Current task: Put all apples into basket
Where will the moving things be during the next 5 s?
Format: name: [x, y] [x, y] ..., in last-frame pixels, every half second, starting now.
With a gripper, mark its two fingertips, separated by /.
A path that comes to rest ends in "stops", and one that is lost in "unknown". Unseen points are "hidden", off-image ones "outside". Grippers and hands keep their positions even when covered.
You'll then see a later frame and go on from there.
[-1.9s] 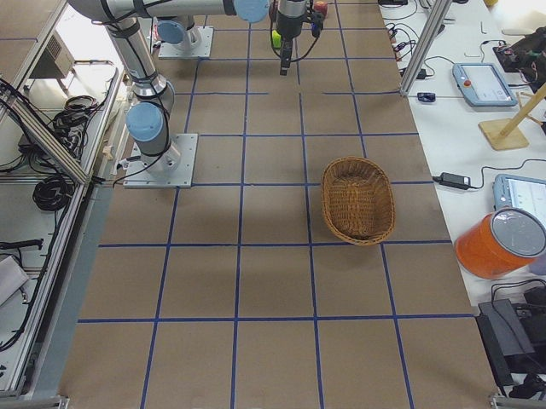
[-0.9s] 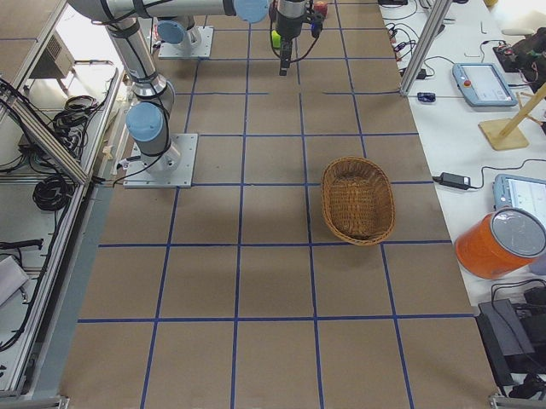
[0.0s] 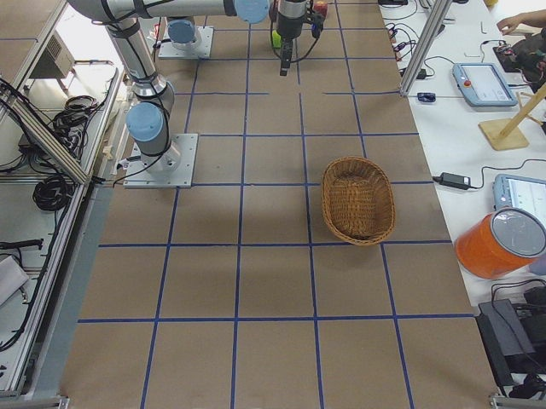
green apple: [278, 38] [278, 38] [282, 46] [290, 59] [297, 73] [300, 81] [301, 86] stops
robot's left gripper: [283, 14]/[283, 24] [276, 30]/[276, 39] [277, 33]/[279, 42] [286, 40]/[291, 48] [294, 66]/[302, 73] [296, 78]/[304, 86] [301, 57]/[308, 66] [297, 8]/[297, 20] outside [284, 1]/[280, 9] [278, 7]/[274, 16]
robot's right gripper: [284, 58]/[283, 75] [283, 58]/[283, 75] [283, 58]/[283, 75] [283, 59]/[283, 76] [284, 60]/[284, 77] [287, 67]/[286, 84] [291, 70]/[291, 86] [301, 67]/[300, 82] [303, 66]/[300, 80] [302, 70]/[299, 84] [301, 73]/[298, 87]

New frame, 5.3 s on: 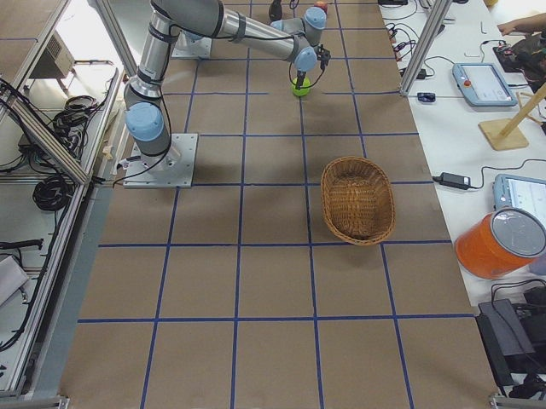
green apple: [301, 86] [301, 86] [315, 89] [331, 101] [343, 160] [353, 202] [361, 218] [367, 227] stops
dark red apple: [276, 12] [277, 10] hidden hidden hidden [300, 80] stops
robot's left gripper: [277, 9]/[273, 19] [277, 9]/[274, 17] [291, 4]/[291, 11] [300, 26]/[305, 35] [301, 64]/[306, 73] [296, 77]/[302, 88] [301, 56]/[308, 66] [320, 7]/[326, 15] outside outside/[318, 4] [321, 5]/[318, 13]
robot's right gripper: [300, 74]/[297, 88] [300, 79]/[298, 92] [308, 71]/[305, 84] [333, 94]/[327, 109] [340, 157]/[339, 173] [354, 200]/[355, 218] [356, 204]/[357, 226] [351, 188]/[352, 209] [336, 109]/[337, 128] [318, 73]/[320, 89] [314, 70]/[312, 85]

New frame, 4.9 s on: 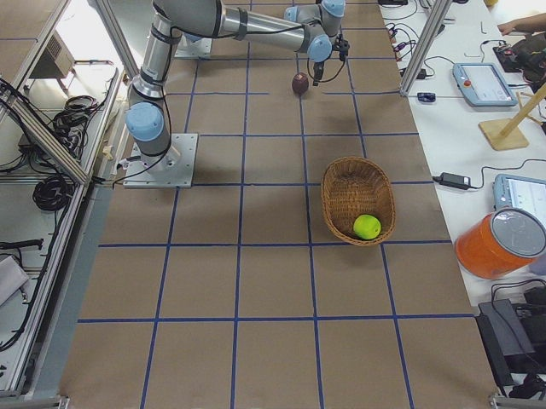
dark red apple: [300, 84] [300, 84] [300, 84] [303, 87] [324, 112] [342, 137] [347, 164] [352, 192] [353, 199] stops
red-yellow apple: hidden hidden hidden [293, 7] hidden hidden hidden [293, 86] stops
robot's left gripper: [321, 3]/[318, 11] [321, 6]/[319, 13] outside/[309, 3] [291, 8]/[292, 14] [285, 37]/[289, 44] [288, 70]/[292, 78] [291, 77]/[294, 87] [300, 52]/[303, 63] [288, 2]/[289, 12] outside outside
robot's right gripper: [315, 70]/[315, 85] [308, 71]/[307, 85] [303, 74]/[302, 88] [302, 75]/[301, 86] [323, 81]/[320, 93] [346, 134]/[346, 148] [357, 170]/[359, 186] [356, 187]/[358, 203] [351, 192]/[354, 209] [349, 154]/[354, 174] [329, 86]/[332, 103]

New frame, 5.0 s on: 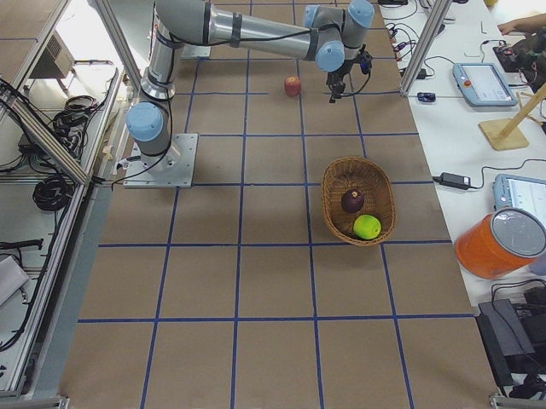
red-yellow apple: [293, 86] [293, 86] [293, 86] [293, 86] [293, 88] [316, 104] [340, 119] [349, 155] [351, 171] [353, 185] [353, 185]
robot's right gripper: [329, 86]/[332, 103] [311, 67]/[311, 82] [300, 69]/[298, 83] [296, 74]/[294, 88] [296, 79]/[294, 91] [315, 80]/[313, 91] [343, 113]/[343, 126] [352, 153]/[354, 167] [352, 169]/[354, 184] [351, 153]/[355, 172] [323, 85]/[326, 102]

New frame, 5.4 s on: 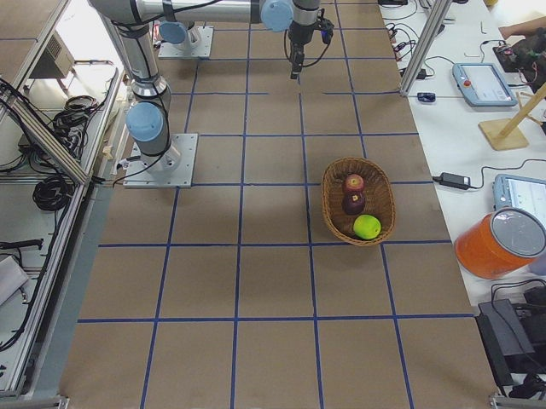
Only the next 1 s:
robot's right gripper: [293, 63]/[294, 79] [282, 66]/[282, 83] [282, 65]/[283, 82]

